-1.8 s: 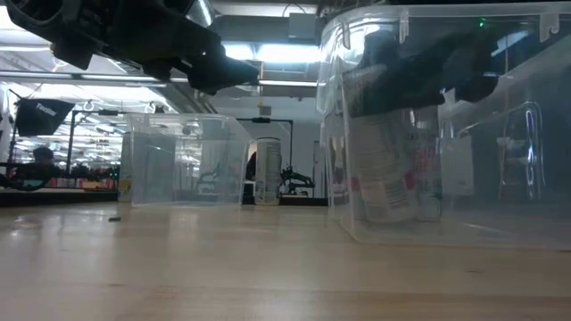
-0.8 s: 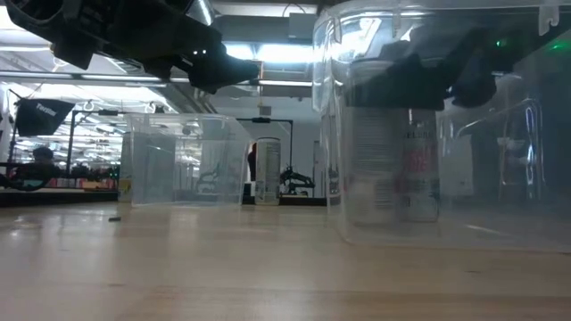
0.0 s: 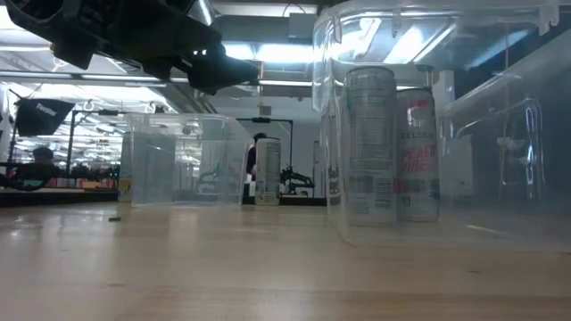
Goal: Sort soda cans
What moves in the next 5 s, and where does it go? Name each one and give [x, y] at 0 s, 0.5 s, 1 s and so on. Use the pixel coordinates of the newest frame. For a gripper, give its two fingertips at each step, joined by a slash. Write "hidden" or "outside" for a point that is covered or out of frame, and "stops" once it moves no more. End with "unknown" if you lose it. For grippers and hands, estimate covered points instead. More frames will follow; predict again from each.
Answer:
robot's left gripper: [255, 71]/[218, 40] [226, 83]/[205, 64] [189, 29]/[195, 9] [163, 51]/[161, 30] [72, 46]/[51, 5] outside outside stops
robot's right gripper: outside outside [296, 8]/outside [288, 7]/outside [290, 11]/outside [288, 2]/outside outside outside outside outside outside

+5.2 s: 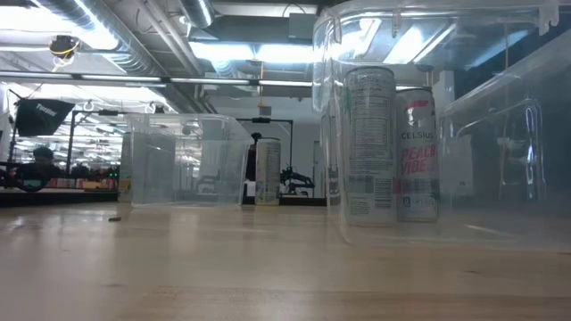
white Celsius can with yellow band: hidden hidden hidden [62, 136] [87, 141] [112, 146] stops
robot's left gripper: outside outside [71, 108]/[4, 97] [68, 113]/[41, 104] [85, 114]/[91, 103] [91, 116]/[96, 102] [88, 83]/[62, 56] [126, 69]/[91, 46] [143, 69]/[108, 48] [141, 81]/[105, 65] [137, 108]/[98, 97]

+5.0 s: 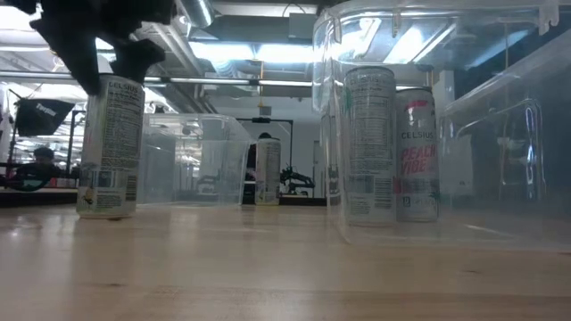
white Celsius can with yellow band: [112, 146] [121, 119] [147, 94] [183, 71] [210, 75] [218, 123] [227, 156] [237, 166] stops
robot's left gripper: [137, 108]/[98, 97] [129, 106]/[104, 95] [177, 13]/outside [193, 15]/[194, 8] [204, 58]/[209, 55] [216, 104]/[220, 100] [228, 129]/[233, 126] [230, 147]/[236, 145] [230, 150]/[237, 147] [222, 125]/[231, 121] [190, 90]/[202, 88]

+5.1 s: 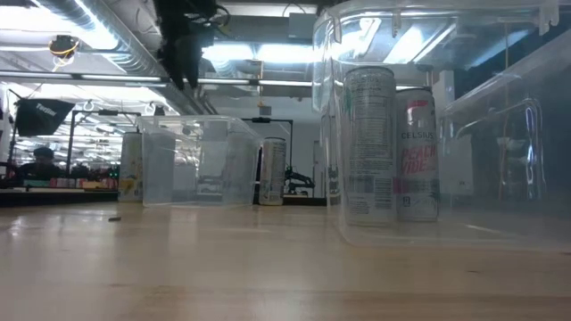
robot's left gripper: [182, 90]/[194, 89] [155, 102]/[164, 109] [143, 118]/[146, 128] [140, 126]/[141, 138] [139, 138]/[141, 149] [140, 142]/[140, 152] [140, 142]/[138, 150] [138, 141]/[136, 149] [139, 142]/[138, 150] [138, 139]/[138, 150] [127, 134]/[128, 147]

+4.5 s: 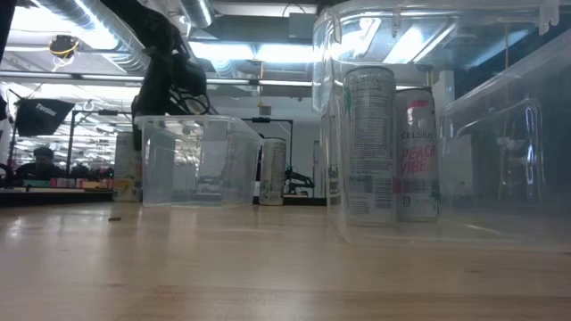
white can with orange fruit print: [128, 167] [127, 167] [127, 167] [127, 167] [127, 167] [128, 167] [128, 167] [129, 167] [130, 167] [125, 159] [125, 145]
robot's left gripper: [138, 139]/[138, 150] [127, 134]/[128, 147] [129, 136]/[131, 148] [142, 139]/[142, 149] [141, 131]/[140, 143] [133, 130]/[136, 141] [129, 137]/[131, 148] [131, 139]/[133, 150] [136, 141]/[137, 151] [134, 139]/[132, 146] [123, 115]/[120, 122]

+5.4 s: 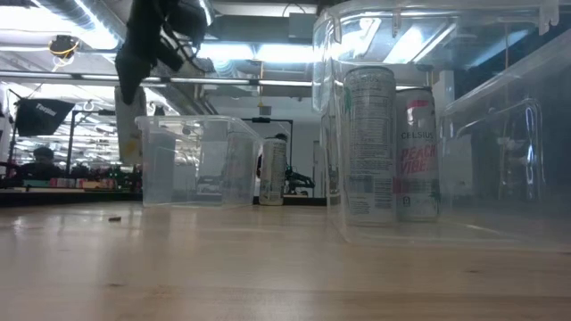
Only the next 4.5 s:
white can with orange fruit print: [131, 124] [147, 99] [181, 84] [206, 98] [211, 121] [211, 123] [207, 143] [207, 160] [210, 165] [212, 168]
white can with pale yellow base: [272, 171] [272, 171] [272, 171] [275, 171] [290, 173] [313, 191] stops
robot's left gripper: [133, 96]/[130, 102] [144, 70]/[140, 78] [166, 53]/[165, 63] [197, 75]/[196, 81] [196, 98]/[194, 105] [196, 98]/[193, 105] [196, 114]/[193, 120] [202, 133]/[198, 140] [211, 133]/[208, 141] [209, 106]/[205, 116]

